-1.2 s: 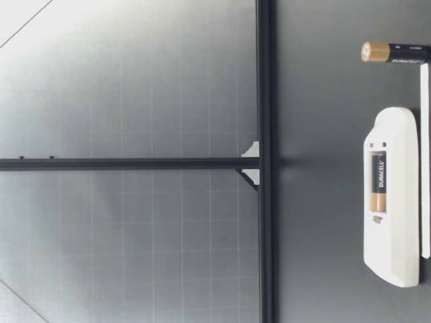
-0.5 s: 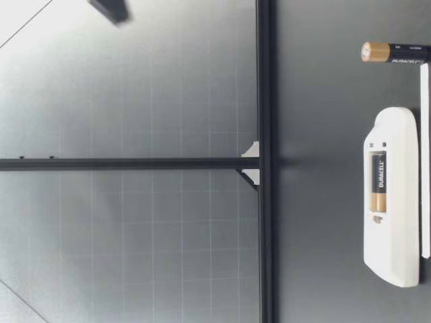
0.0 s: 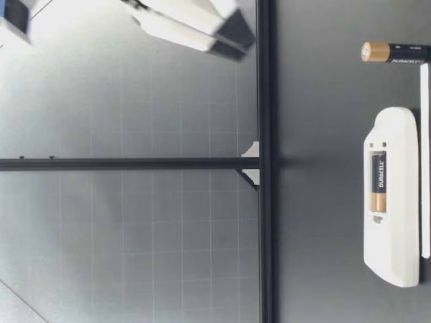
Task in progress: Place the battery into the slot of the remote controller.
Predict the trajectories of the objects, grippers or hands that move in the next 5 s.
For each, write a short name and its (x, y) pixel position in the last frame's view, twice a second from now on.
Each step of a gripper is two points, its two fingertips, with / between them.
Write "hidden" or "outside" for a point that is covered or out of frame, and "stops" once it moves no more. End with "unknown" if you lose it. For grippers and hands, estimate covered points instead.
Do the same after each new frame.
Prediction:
black and copper Duracell battery: (396, 53) (396, 53) (396, 53) (396, 53) (366, 72) (348, 107) (329, 142) (335, 160) (357, 168) (371, 176) (374, 179)
robot's left gripper: outside outside outside outside outside (259, 289)/(259, 289) (332, 268)/(332, 268) (365, 257)/(365, 257) (374, 267)/(374, 267) stops
robot's right gripper: (245, 30)/(230, 48) (344, 37)/(313, 54) (387, 36)/(349, 53) (386, 38)/(366, 47) (356, 56)/(343, 61) (276, 102)/(268, 104) (310, 130)/(300, 130) (333, 141)/(323, 141) (358, 149)/(346, 148) (377, 147)/(364, 146) (380, 156)/(366, 155)

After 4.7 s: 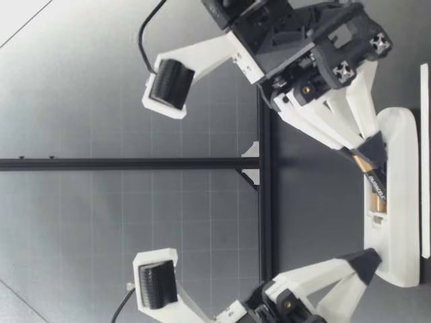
black and copper Duracell battery: (373, 179) (374, 179) (378, 177) (380, 176) (380, 176) (381, 176) (382, 178) stops
robot's left gripper: (374, 266)/(375, 266) (375, 267)/(375, 267) (375, 267)/(375, 267) (375, 267)/(375, 267) (376, 266)/(376, 266) (376, 265)/(376, 265) (378, 264)/(378, 264) (373, 253)/(373, 253) (362, 186)/(362, 186) (382, 171)/(382, 171) (282, 180)/(282, 180)
robot's right gripper: (378, 152)/(365, 151) (385, 160)/(361, 158) (286, 174)/(279, 160) (285, 122)/(291, 117) (342, 126)/(344, 124) (358, 140)/(360, 137) (374, 145)/(376, 142) (358, 126)/(360, 123) (313, 93)/(315, 90) (313, 93)/(314, 91) (217, 98)/(217, 98)

